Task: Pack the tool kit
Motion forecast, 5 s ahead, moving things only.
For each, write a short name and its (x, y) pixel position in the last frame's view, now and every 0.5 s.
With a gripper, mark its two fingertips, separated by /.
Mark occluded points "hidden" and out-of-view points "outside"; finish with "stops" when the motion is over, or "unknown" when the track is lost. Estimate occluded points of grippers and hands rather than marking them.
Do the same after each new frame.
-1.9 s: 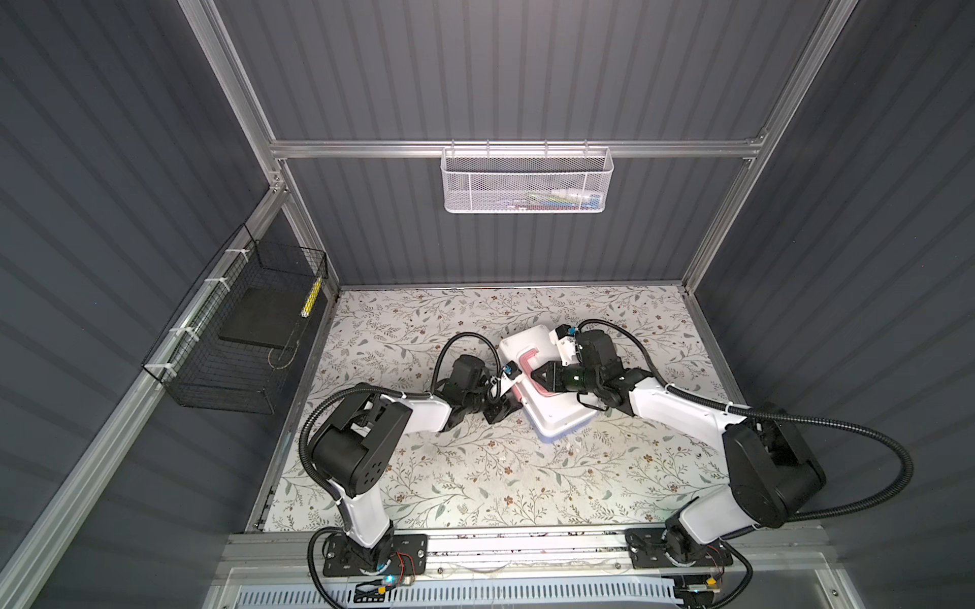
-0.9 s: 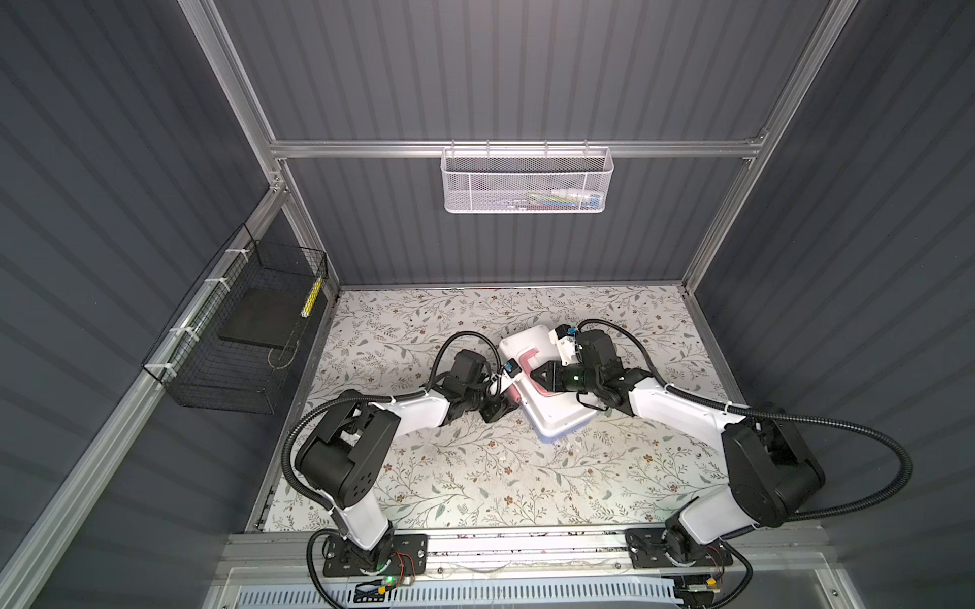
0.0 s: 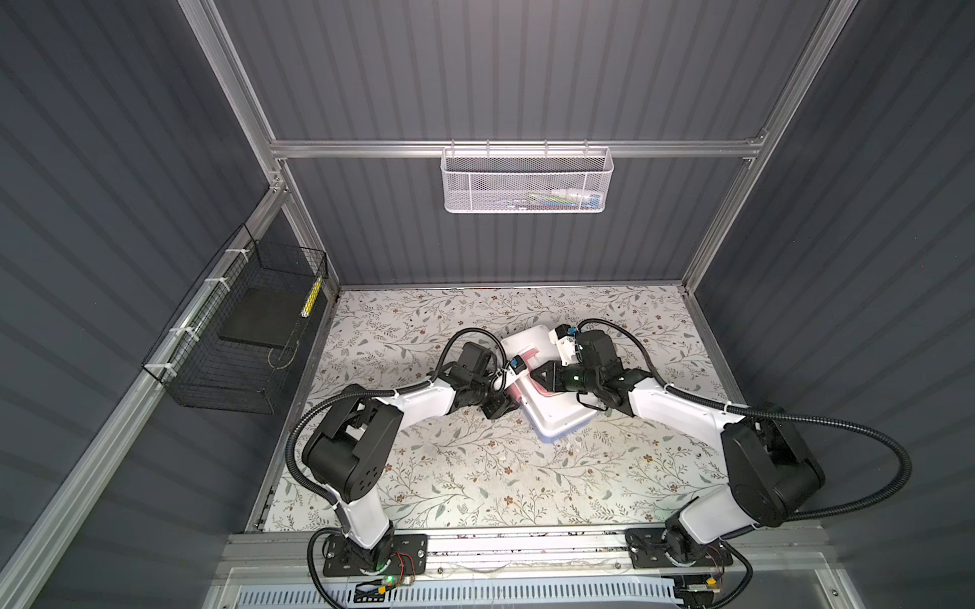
robot's left gripper: (507, 391)/(517, 405) (507, 390)/(516, 404) (507, 390)/(516, 404) (508, 386)/(517, 400) (509, 385)/(518, 400) (514, 382)/(523, 396) (509, 376)/(524, 397) (503, 351)/(527, 380) (479, 354)/(509, 379) (402, 371)/(441, 376) (384, 376)/(421, 376)
robot's right gripper: (532, 377)/(536, 377) (531, 377)/(535, 377) (531, 377)/(535, 377) (530, 371)/(534, 371) (531, 371)/(534, 370) (533, 368)/(536, 368) (532, 368)/(536, 368) (523, 373)/(549, 371) (551, 372)/(583, 370) (626, 380)/(667, 378) (640, 375)/(680, 378)

